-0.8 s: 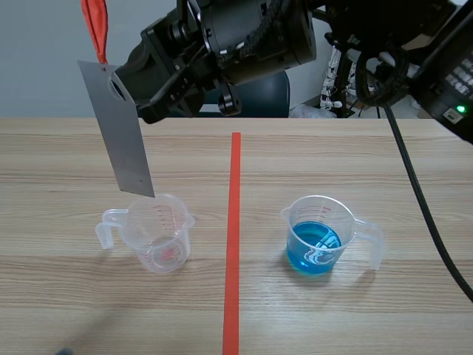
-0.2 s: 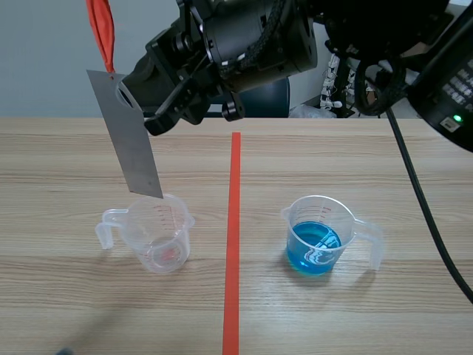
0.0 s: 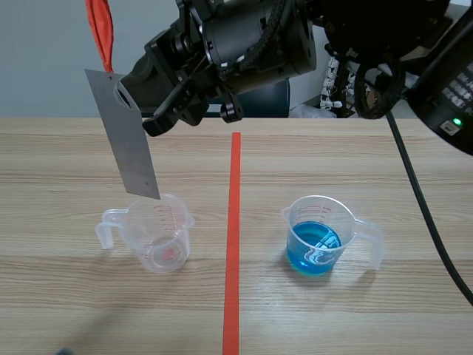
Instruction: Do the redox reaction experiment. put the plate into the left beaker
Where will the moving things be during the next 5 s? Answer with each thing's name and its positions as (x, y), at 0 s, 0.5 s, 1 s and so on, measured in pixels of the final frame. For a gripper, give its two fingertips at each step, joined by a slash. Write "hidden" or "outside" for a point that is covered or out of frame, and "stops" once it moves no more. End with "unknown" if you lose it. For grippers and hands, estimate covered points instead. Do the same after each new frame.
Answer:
metal plate with orange tag: (124, 124) (137, 135) (144, 153) (149, 170) (147, 182) (145, 192) (148, 198) (151, 205) (147, 214) (145, 221) (145, 221)
robot's right gripper: (128, 91)/(129, 90) (143, 104)/(144, 104) (153, 113)/(154, 113) (154, 142)/(154, 142) (158, 157)/(159, 156) (151, 172)/(151, 172) (155, 175)/(156, 174) (154, 187)/(155, 187) (146, 209)/(165, 176) (144, 210)/(177, 157) (145, 210)/(177, 157)

